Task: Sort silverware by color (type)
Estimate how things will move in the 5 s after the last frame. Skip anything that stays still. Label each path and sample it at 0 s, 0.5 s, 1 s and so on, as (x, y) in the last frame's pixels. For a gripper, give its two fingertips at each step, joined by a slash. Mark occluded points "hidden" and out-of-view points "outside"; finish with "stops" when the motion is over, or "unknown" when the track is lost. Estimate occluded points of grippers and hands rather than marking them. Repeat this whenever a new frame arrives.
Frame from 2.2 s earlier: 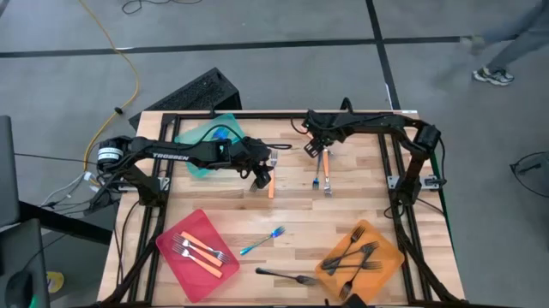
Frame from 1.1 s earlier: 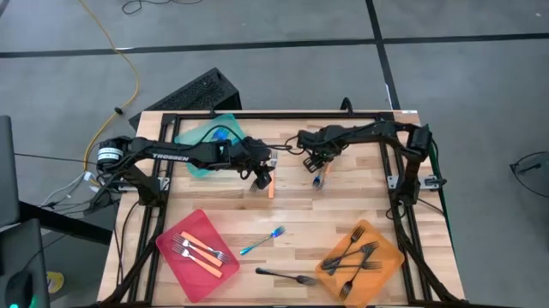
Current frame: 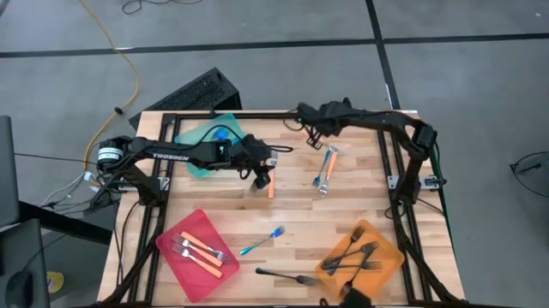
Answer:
orange-handled fork: (329, 174) (329, 174) (329, 174) (329, 174) (329, 174) (328, 174) (328, 175) (324, 173) (318, 174) (310, 185) (305, 191)
orange-handled fork: (322, 143) (325, 144) (326, 145) (325, 145) (324, 146) (321, 159) (321, 165) (318, 164) (311, 164) (293, 167) (283, 169)
iridescent blue fork: (323, 168) (323, 168) (323, 168) (322, 168) (322, 169) (322, 169) (322, 169) (319, 169) (314, 171) (301, 176) (293, 180)
robot's left gripper: (270, 157)/(274, 166) (270, 156)/(274, 165) (270, 157)/(273, 165) (270, 158)/(273, 167) (270, 158)/(273, 167) (268, 163)/(271, 172) (267, 168)/(269, 177) (265, 168)/(267, 177) (266, 170)/(268, 179) (267, 169)/(269, 179) (271, 172)/(272, 182)
robot's right gripper: (327, 126)/(327, 126) (334, 138)/(334, 138) (300, 149)/(300, 149) (317, 133)/(317, 133) (318, 142)/(318, 142) (293, 163)/(293, 163) (324, 150)/(324, 150) (337, 160)/(337, 159) (321, 164)/(322, 164) (298, 179)/(298, 178) (310, 153)/(311, 152)

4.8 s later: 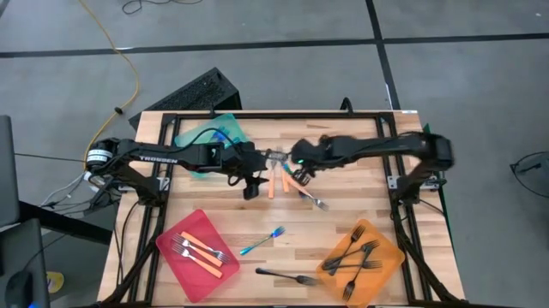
orange-handled fork: (305, 191) (305, 191) (306, 191) (306, 192) (306, 191) (305, 188) (305, 185) (311, 186) (312, 186) (308, 181) (283, 168)
robot's left gripper: (267, 170)/(268, 180) (274, 174)/(274, 184) (270, 177)/(269, 187) (258, 173)/(257, 185) (245, 164)/(244, 175) (245, 165)/(245, 176) (245, 164)/(245, 175) (245, 164)/(245, 175) (245, 165)/(245, 175) (245, 164)/(245, 175) (242, 155)/(243, 165)
robot's right gripper: (305, 161)/(305, 160) (312, 162)/(314, 158) (292, 188)/(295, 177) (291, 189)/(294, 179) (292, 188)/(295, 181) (293, 183)/(294, 181) (294, 183)/(296, 178) (306, 192)/(309, 182) (310, 189)/(313, 181) (307, 180)/(308, 178) (277, 150)/(279, 147)

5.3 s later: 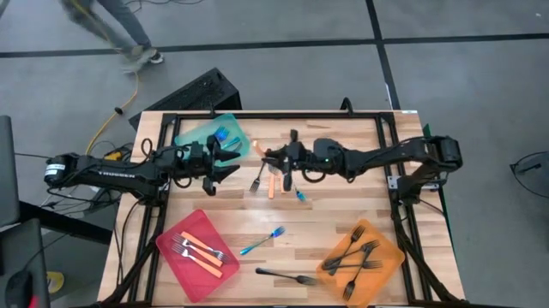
orange-handled fork: (268, 160) (258, 165) (248, 169) (245, 167) (245, 166) (233, 193) (219, 223) (209, 245) (202, 258) stops
robot's left gripper: (241, 155)/(240, 165) (245, 159)/(245, 169) (245, 159)/(245, 169) (245, 161)/(245, 163) (245, 156)/(246, 159) (239, 183)/(239, 185) (218, 227)/(217, 230) (207, 246)/(206, 248) (205, 258)/(203, 260) (202, 260)/(199, 265) (212, 248)/(208, 259)
robot's right gripper: (262, 157)/(263, 154) (242, 166)/(242, 163) (241, 169)/(241, 166) (241, 171)/(241, 166) (252, 177)/(252, 164) (281, 183)/(281, 169) (287, 186)/(287, 173) stops

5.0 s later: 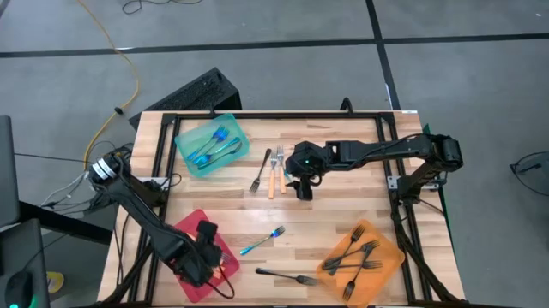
orange-handled fork: (282, 169) (282, 169) (281, 169) (281, 169) (281, 169) hidden hidden (279, 185) stops
orange-handled fork: (273, 174) (273, 174) (273, 174) (273, 174) (272, 175) (271, 180) (271, 184) (270, 188) stops
robot's left gripper: (212, 248)/(208, 259) (218, 192)/(222, 203) (214, 174)/(219, 185) (214, 175)/(220, 185) (214, 174)/(220, 185) (214, 175)/(220, 185) (215, 176)/(220, 187) (215, 178)/(221, 189) (215, 175)/(220, 186) stops
robot's right gripper: (285, 186)/(285, 173) (276, 176)/(281, 165) (278, 172)/(286, 162) (276, 170)/(284, 162) (279, 170)/(285, 165) (279, 177)/(282, 174) (290, 193)/(293, 183) (293, 185)/(296, 175) (298, 185)/(302, 175) (301, 183)/(302, 180) (294, 179)/(294, 178)

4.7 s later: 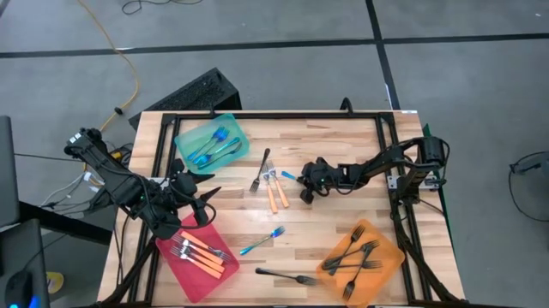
iridescent blue fork: (301, 181) (294, 174) (280, 159) (269, 156) (265, 161) (265, 163) (265, 163) (265, 163) (265, 163) (264, 160) (262, 155)
robot's left gripper: (215, 175)/(220, 185) (213, 170)/(220, 180) (216, 175)/(222, 183) (230, 168)/(232, 177) (244, 163)/(245, 174) (256, 159)/(256, 170) (264, 158)/(264, 169) (264, 160)/(264, 164) (264, 159)/(264, 160) (263, 152)/(263, 152) (264, 148)/(264, 148)
robot's right gripper: (301, 181)/(301, 181) (290, 173)/(290, 172) (278, 155)/(278, 154) (267, 154)/(267, 153) (263, 158)/(263, 158) (263, 163)/(263, 162) (263, 165)/(263, 164) (263, 165)/(263, 164) (262, 165)/(262, 161) (262, 170)/(262, 157) (261, 168)/(263, 154)

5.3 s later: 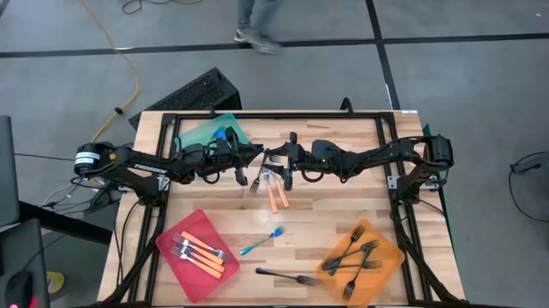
iridescent blue fork: (261, 152) (244, 142) hidden (208, 145) (212, 150) (220, 149) stops
robot's left gripper: (263, 146)/(264, 147) (253, 136)/(253, 137) (232, 128)/(232, 129) (217, 129)/(217, 130) (220, 147)/(220, 148) (229, 145)/(229, 145) (232, 143)/(232, 143) (232, 143)/(234, 147) (232, 138)/(236, 144) (236, 144)/(239, 152) (238, 155)/(239, 164)
robot's right gripper: (263, 165)/(265, 152) (267, 159)/(269, 147) (267, 160)/(270, 149) (269, 162)/(272, 151) (269, 163)/(272, 152) (269, 163)/(272, 152) (269, 164)/(272, 153) (270, 165)/(273, 154) (271, 164)/(275, 154) (272, 176)/(277, 165) (262, 187)/(263, 175)

